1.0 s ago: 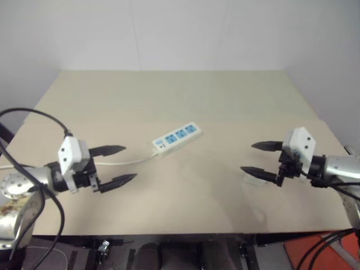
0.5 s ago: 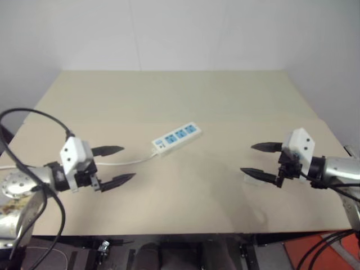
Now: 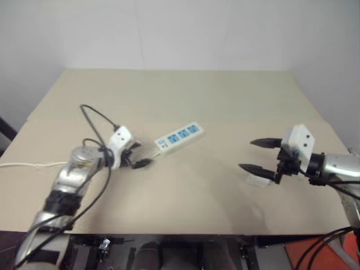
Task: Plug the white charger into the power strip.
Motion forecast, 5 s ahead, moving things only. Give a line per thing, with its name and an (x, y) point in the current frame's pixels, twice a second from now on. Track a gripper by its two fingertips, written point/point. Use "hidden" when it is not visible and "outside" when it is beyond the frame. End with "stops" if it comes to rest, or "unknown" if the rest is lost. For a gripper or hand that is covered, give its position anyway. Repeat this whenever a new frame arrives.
white power strip with blue sockets: (178, 139) (178, 141) (177, 164) (177, 164) (178, 165) (179, 167) (183, 176) (186, 185) (188, 188) stops
white charger: (257, 179) (257, 179) (257, 179) (257, 179) (257, 179) (257, 179) (258, 179) (260, 179) (260, 179) (260, 179) (224, 134)
left gripper: (141, 145)/(153, 160) (154, 157)/(157, 160) (148, 172)/(151, 179) (153, 155)/(164, 175) (160, 160)/(170, 181) (161, 163)/(170, 181) (165, 169)/(171, 189) (169, 175)/(172, 198) (170, 177)/(172, 201) stops
right gripper: (250, 142)/(238, 165) (252, 146)/(240, 168) (251, 146)/(239, 168) (250, 145)/(238, 167) (251, 143)/(240, 166) (254, 140)/(242, 164) (254, 147)/(246, 171) (254, 155)/(250, 178) (250, 163)/(250, 183) (248, 170)/(249, 185) (217, 127)/(214, 134)

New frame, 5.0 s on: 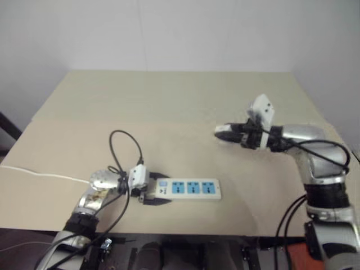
white charger: (224, 134) (191, 161) (175, 170) (169, 173) (172, 174) (174, 176) (176, 178) stops
right gripper: (217, 127)/(214, 134) (185, 154)/(182, 161) (169, 164)/(166, 173) (164, 167)/(161, 176) (167, 167)/(163, 177) (169, 169)/(165, 179) (171, 171)/(168, 181) (173, 173)/(170, 183) (173, 174)/(170, 183) (173, 173)/(170, 183) (177, 168)/(174, 191)

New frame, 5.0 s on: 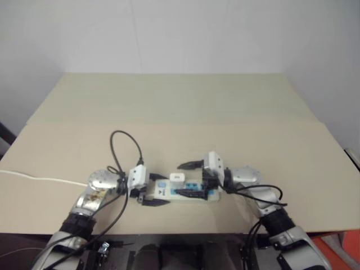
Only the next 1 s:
left gripper: (168, 178)/(170, 202) (166, 173)/(166, 198) (142, 160)/(143, 187)
right gripper: (177, 168)/(174, 191) (183, 167)/(180, 190) (225, 153)/(221, 178)

